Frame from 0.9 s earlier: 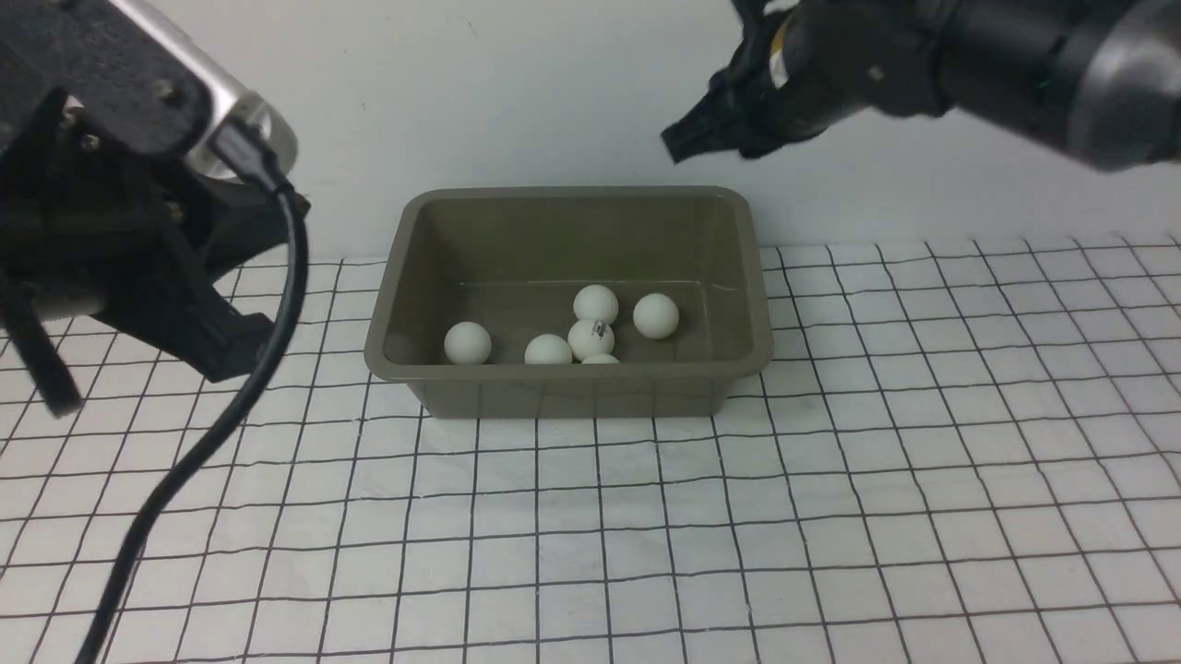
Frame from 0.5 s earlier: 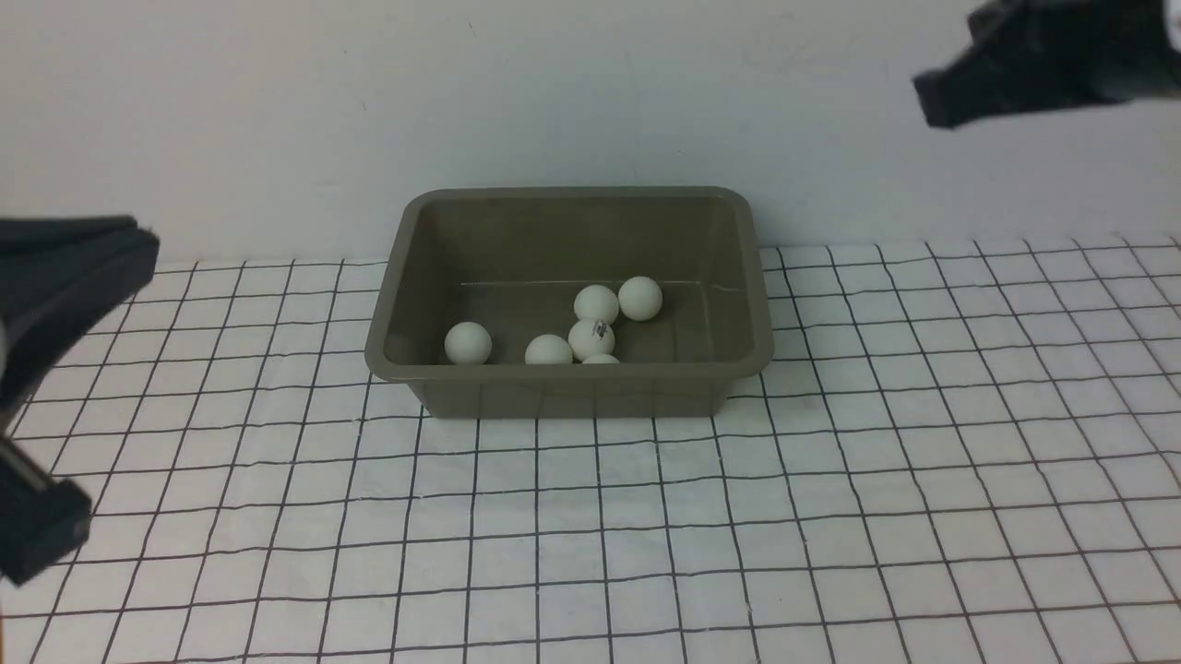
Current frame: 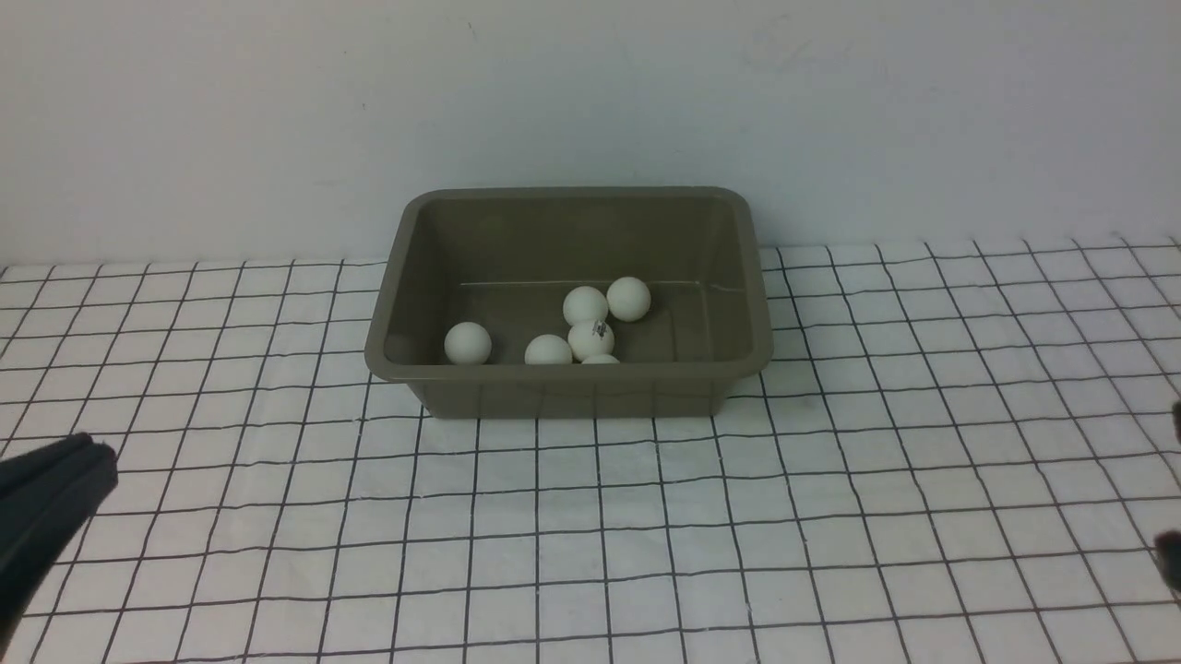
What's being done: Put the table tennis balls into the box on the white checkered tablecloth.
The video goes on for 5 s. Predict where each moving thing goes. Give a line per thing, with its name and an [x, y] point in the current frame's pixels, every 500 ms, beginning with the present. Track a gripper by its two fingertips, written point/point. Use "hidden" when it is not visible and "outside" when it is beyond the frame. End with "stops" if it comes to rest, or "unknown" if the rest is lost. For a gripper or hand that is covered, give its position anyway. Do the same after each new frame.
robot's left gripper: [106, 502]/[106, 502] [108, 543]/[108, 543] outside outside outside outside outside stops

